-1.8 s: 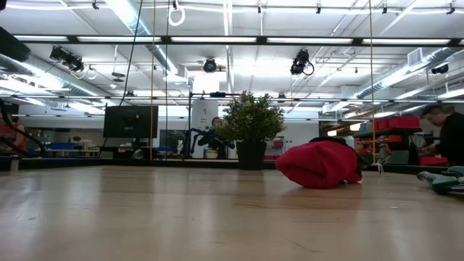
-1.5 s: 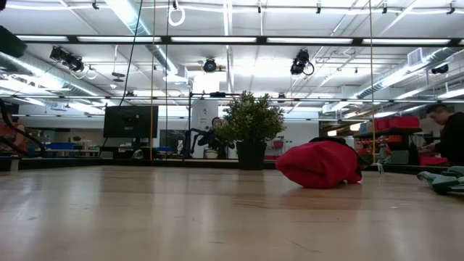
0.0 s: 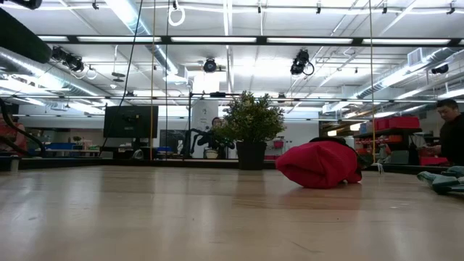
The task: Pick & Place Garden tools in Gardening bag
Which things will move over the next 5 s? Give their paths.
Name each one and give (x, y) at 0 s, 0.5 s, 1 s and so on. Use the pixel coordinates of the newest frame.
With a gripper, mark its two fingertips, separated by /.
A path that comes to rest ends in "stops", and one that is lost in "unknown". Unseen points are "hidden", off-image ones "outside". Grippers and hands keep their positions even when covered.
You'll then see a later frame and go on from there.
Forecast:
robot's right gripper: outside outside outside outside outside outside outside outside outside outside/(290, 3) (299, 30)/(305, 38)

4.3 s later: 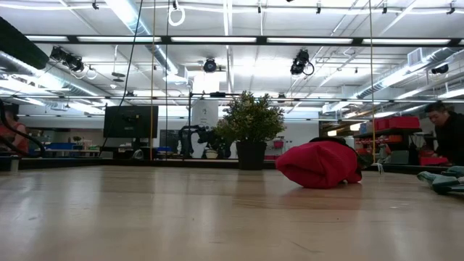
robot's right gripper: outside (290, 6)/(295, 19) (308, 52)/(315, 56) (318, 81)/(325, 83) (333, 128)/(341, 128) (340, 150)/(349, 151) (346, 160)/(355, 160) (348, 161)/(356, 160) (349, 162)/(357, 162) (353, 167)/(358, 167) (354, 167)/(356, 166)

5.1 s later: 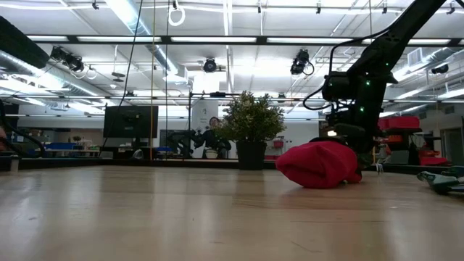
small wooden-handled rake: (365, 167) (341, 146) (327, 134) (323, 133) (323, 136) hidden hidden hidden hidden hidden hidden
robot's right gripper: (354, 167)/(356, 166) (343, 152)/(344, 152) (319, 120)/(319, 120) (321, 123)/(323, 123) (321, 131)/(334, 133) (314, 122)/(326, 125) (308, 100)/(322, 105) (318, 114)/(333, 117) (326, 135)/(340, 134) (322, 143)/(338, 141) (326, 156)/(342, 153)

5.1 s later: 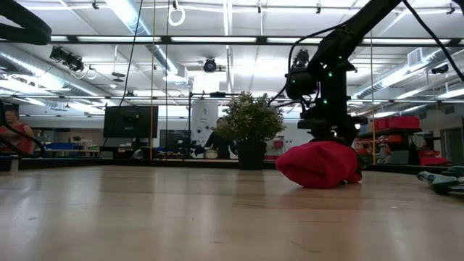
small wooden-handled rake: hidden hidden hidden hidden hidden (327, 126) (305, 100) (277, 57) (255, 14) hidden hidden
robot's right gripper: (328, 160)/(344, 157) (319, 170)/(337, 168) (322, 174)/(336, 174) (325, 175)/(332, 174) (327, 172)/(331, 172) (328, 143)/(332, 143) (304, 101)/(307, 103) (271, 54)/(273, 57) (250, 7)/(252, 11) outside outside

